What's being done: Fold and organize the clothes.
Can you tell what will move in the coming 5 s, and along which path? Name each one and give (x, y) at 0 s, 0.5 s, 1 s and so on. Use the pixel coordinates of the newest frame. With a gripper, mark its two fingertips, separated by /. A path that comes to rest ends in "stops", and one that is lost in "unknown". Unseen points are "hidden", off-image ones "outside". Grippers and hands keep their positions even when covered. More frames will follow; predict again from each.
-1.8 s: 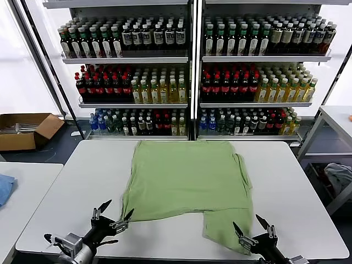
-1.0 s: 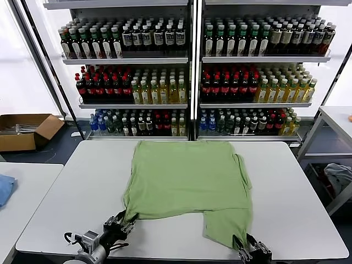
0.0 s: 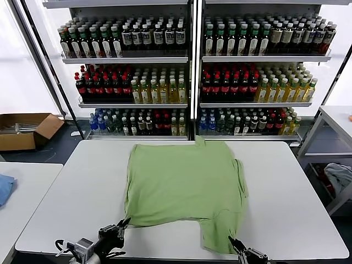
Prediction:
green polo shirt: (186, 189) (186, 184) (185, 178) (184, 175) (184, 175) (184, 175) (184, 175) (184, 180) (181, 191) (177, 203) (176, 209)
robot's left gripper: (127, 218)/(129, 219) (125, 214)/(126, 214) (127, 190)/(129, 191) (128, 184)/(130, 184) (116, 185)/(127, 187) (118, 196)/(133, 199) (124, 199)/(129, 200) (123, 202)/(124, 202) (119, 213)/(120, 214) (105, 233)/(107, 233) (96, 233)/(105, 236)
robot's right gripper: (228, 238)/(227, 238) (232, 218)/(231, 218) (239, 179)/(238, 179) (236, 172)/(231, 172) (252, 187)/(235, 189) (247, 200)/(234, 201) (239, 203)/(237, 203) (244, 207)/(242, 208) (241, 226)/(239, 227) (245, 235)/(243, 235) (250, 221)/(239, 225)

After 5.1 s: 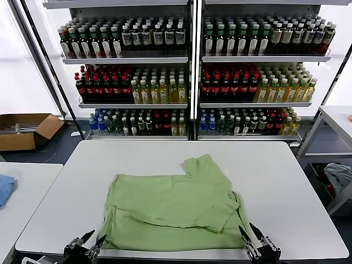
green polo shirt: (175, 210) (175, 210) (175, 210) (175, 210) (175, 210) (174, 208) (173, 208) (171, 210) (171, 215) (172, 220) (173, 224)
robot's left gripper: (93, 230)/(104, 235) (83, 205)/(103, 215) (95, 184)/(112, 191) (106, 176)/(122, 181) (112, 175)/(126, 180) (117, 180)/(121, 181) (118, 178)/(119, 178) (111, 173)/(112, 173) (110, 201)/(111, 202) (90, 206)/(100, 210) (80, 208)/(104, 210)
robot's right gripper: (252, 216)/(238, 220) (251, 181)/(232, 188) (232, 160)/(216, 167) (222, 159)/(207, 165) (213, 164)/(203, 168) (207, 166)/(206, 167) (208, 160)/(207, 160) (218, 171)/(217, 171) (229, 205)/(227, 206) (259, 193)/(245, 197) (288, 190)/(266, 192)

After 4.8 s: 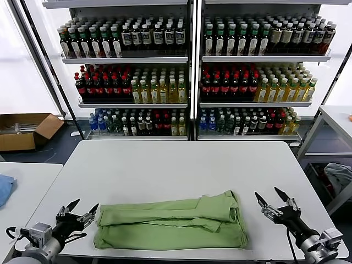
green polo shirt: (173, 224) (173, 224) (174, 224) (162, 222) (122, 213) (85, 203) (103, 210) (109, 212) (112, 213) stops
robot's left gripper: (79, 202)/(98, 206) (89, 217)/(111, 217) (106, 226)/(114, 227) (105, 222)/(107, 222) (44, 185)/(45, 185) (34, 163)/(36, 163) (95, 187)/(97, 187) (132, 205)/(137, 206) (136, 202)/(154, 205) (87, 189)/(109, 190) (69, 195)/(90, 194)
robot's right gripper: (281, 189)/(260, 193) (295, 191)/(273, 192) (300, 190)/(277, 190) (303, 187)/(280, 187) (301, 185)/(278, 186) (300, 187)/(277, 187) (298, 188)/(276, 188) (292, 191)/(270, 191) (290, 192)/(268, 193) (286, 193)/(264, 194) (285, 190)/(264, 191)

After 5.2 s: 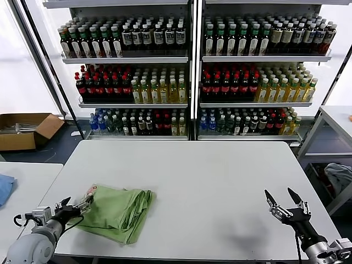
green polo shirt: (114, 213) (117, 213) (115, 214) (101, 211) (32, 199) (62, 202) (99, 206) (142, 208) (154, 211) (156, 211) (160, 211)
robot's left gripper: (72, 199)/(93, 197) (83, 203)/(100, 202) (89, 206)/(94, 205) (71, 198)/(73, 197) (1, 178)/(4, 177) (47, 173)/(49, 173) (127, 188)/(129, 187) (171, 191)/(173, 190) (171, 193)/(184, 191) (128, 182)/(149, 181) (118, 183)/(140, 181)
robot's right gripper: (287, 189)/(266, 190) (288, 188)/(267, 189) (288, 187)/(267, 188) (290, 185)/(268, 186) (285, 185)/(264, 186) (286, 186)/(265, 187) (290, 189)/(268, 190) (281, 191)/(259, 193) (246, 197)/(226, 200) (197, 208)/(180, 213) (182, 213)/(177, 215)

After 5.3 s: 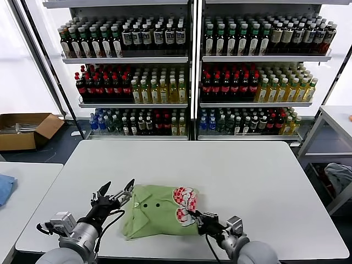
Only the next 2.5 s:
green polo shirt: (162, 211) (199, 207) (202, 207) stops
robot's left gripper: (111, 183)/(133, 181) (95, 181)/(118, 179) (95, 182)/(118, 180) (94, 185)/(117, 183) (91, 182)/(114, 180) (82, 179)/(106, 178)
robot's right gripper: (192, 210)/(191, 211) (231, 204)/(227, 207) (239, 187)/(223, 193) (218, 192)/(199, 198) (238, 173)/(216, 177) (284, 176)/(260, 177)

